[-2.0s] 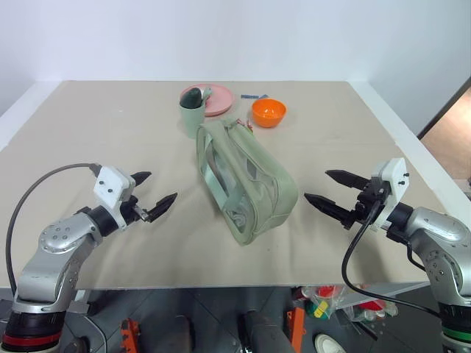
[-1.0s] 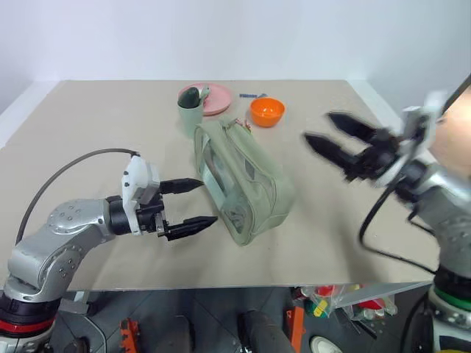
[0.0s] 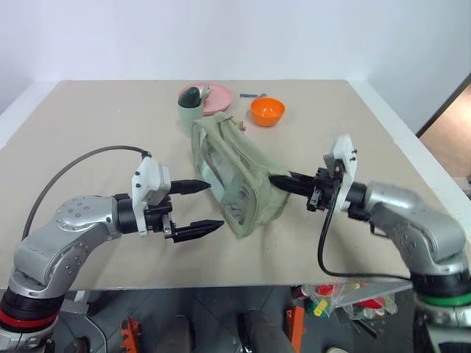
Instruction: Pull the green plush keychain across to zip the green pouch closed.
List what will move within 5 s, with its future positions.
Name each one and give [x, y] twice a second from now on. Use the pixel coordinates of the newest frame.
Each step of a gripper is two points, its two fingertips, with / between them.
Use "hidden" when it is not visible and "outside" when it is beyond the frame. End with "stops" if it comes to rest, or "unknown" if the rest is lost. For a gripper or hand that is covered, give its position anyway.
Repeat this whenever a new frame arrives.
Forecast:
green pouch with clear window: [239, 174] [240, 162] [244, 157] [244, 157] [244, 157] [238, 156] [233, 164] [236, 170] stops
green plush keychain: [238, 129] [231, 123] hidden hidden hidden hidden [201, 138] [205, 139] [205, 139] [205, 140] [204, 144]
left gripper: [211, 185]/[224, 222] [218, 189]/[232, 226] [219, 189]/[233, 227] [219, 184]/[231, 220] [217, 182]/[230, 218] [215, 183]/[228, 220] [214, 185]/[227, 220] [206, 178]/[220, 212] [186, 160]/[204, 188] [170, 146]/[191, 168] [185, 160]/[192, 167]
right gripper: [274, 174]/[268, 178] [284, 150]/[284, 154] [300, 115]/[294, 132] [307, 127]/[287, 154] [282, 150]/[269, 166] [274, 151]/[264, 160] [276, 155]/[269, 162] [284, 158]/[277, 166] [284, 159]/[277, 167] [284, 160]/[277, 168] [286, 157]/[280, 165]

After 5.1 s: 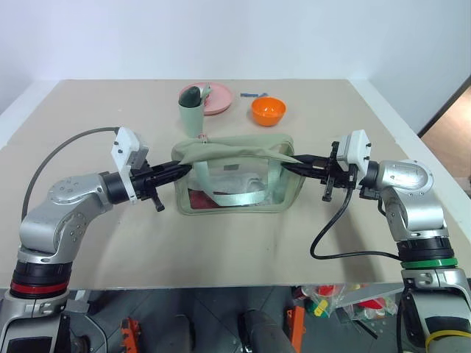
green pouch with clear window: [238, 174] [240, 174] [243, 177] [249, 179] [249, 185] [245, 185] [244, 185] [244, 185] [245, 185] [246, 183] [247, 172]
green plush keychain: [204, 145] [205, 145] [210, 147] [215, 149] hidden hidden hidden [211, 158] [212, 159] [211, 152] [219, 125]
left gripper: [188, 163]/[192, 167] [189, 161]/[192, 165] [194, 163]/[197, 167] [198, 168]/[202, 172] [200, 169]/[203, 174] [199, 168]/[202, 172] [200, 167]/[203, 171] [200, 167]/[203, 171] [201, 167]/[204, 171] [200, 165]/[203, 170] [198, 153]/[202, 158]
right gripper: [286, 157]/[280, 164] [288, 151]/[282, 163] [287, 124]/[277, 157] [243, 102]/[236, 133] [221, 139]/[234, 164] [215, 140]/[229, 166] [215, 137]/[224, 162] [216, 137]/[215, 155] [214, 154]/[214, 158] [214, 143]/[214, 147] [227, 107]/[226, 111]

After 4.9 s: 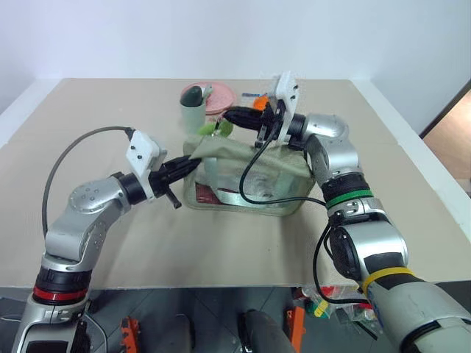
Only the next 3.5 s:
green pouch with clear window: [247, 176] [245, 157] [248, 151] [250, 149] [253, 154] [252, 156] [251, 156] [249, 160]
green plush keychain: [216, 129] [229, 110] [254, 100] [293, 99] [324, 130] [319, 156] [311, 159] [308, 149]
left gripper: [198, 155]/[202, 160] [199, 146]/[202, 150] [202, 145]/[205, 150] [203, 145]/[205, 150] [206, 148]/[209, 152] [204, 147]/[208, 151] [198, 142]/[207, 152] [188, 129]/[212, 155]
right gripper: [224, 111]/[223, 115] [237, 90]/[236, 95] [269, 80]/[268, 86] [311, 79]/[308, 85] [333, 111]/[329, 116] [327, 144]/[323, 148] [320, 146]/[312, 152] [338, 126]/[311, 147]

